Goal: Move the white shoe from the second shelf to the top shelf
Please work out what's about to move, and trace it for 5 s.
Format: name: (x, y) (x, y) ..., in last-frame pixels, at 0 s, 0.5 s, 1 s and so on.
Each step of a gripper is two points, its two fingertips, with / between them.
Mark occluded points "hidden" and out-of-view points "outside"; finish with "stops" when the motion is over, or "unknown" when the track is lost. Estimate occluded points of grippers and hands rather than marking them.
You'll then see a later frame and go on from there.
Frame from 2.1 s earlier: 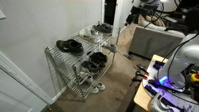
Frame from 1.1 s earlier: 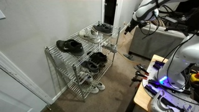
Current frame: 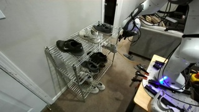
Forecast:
white sneaker: (110, 47) (110, 47) (110, 47) (110, 47) (110, 47) (110, 47) (110, 47) (112, 48) (117, 49) (123, 50) (127, 47)
gripper: (124, 40)/(119, 41) (124, 40)/(119, 41) (121, 42)/(116, 43) (120, 43)/(115, 44) (118, 46)/(113, 46) (118, 46)/(114, 47) (118, 47)/(115, 48) (117, 48)/(117, 48) (121, 48)/(120, 49) (128, 47)/(128, 47) (135, 43)/(135, 43)

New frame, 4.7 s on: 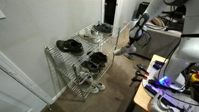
white sneaker: (125, 50) (129, 44) (133, 38) (130, 31) (127, 29) (126, 30) (122, 31) (115, 30) (107, 29) (100, 28) (98, 28)
gripper: (131, 46)/(131, 46) (137, 39)/(137, 39) (140, 33)/(140, 33) (139, 26)/(138, 26) (136, 24)/(136, 25) (136, 25)/(135, 25) (131, 26)/(131, 26) (125, 26)/(125, 27) (115, 26)/(115, 26) (108, 27)/(107, 26) (106, 27)/(105, 27)

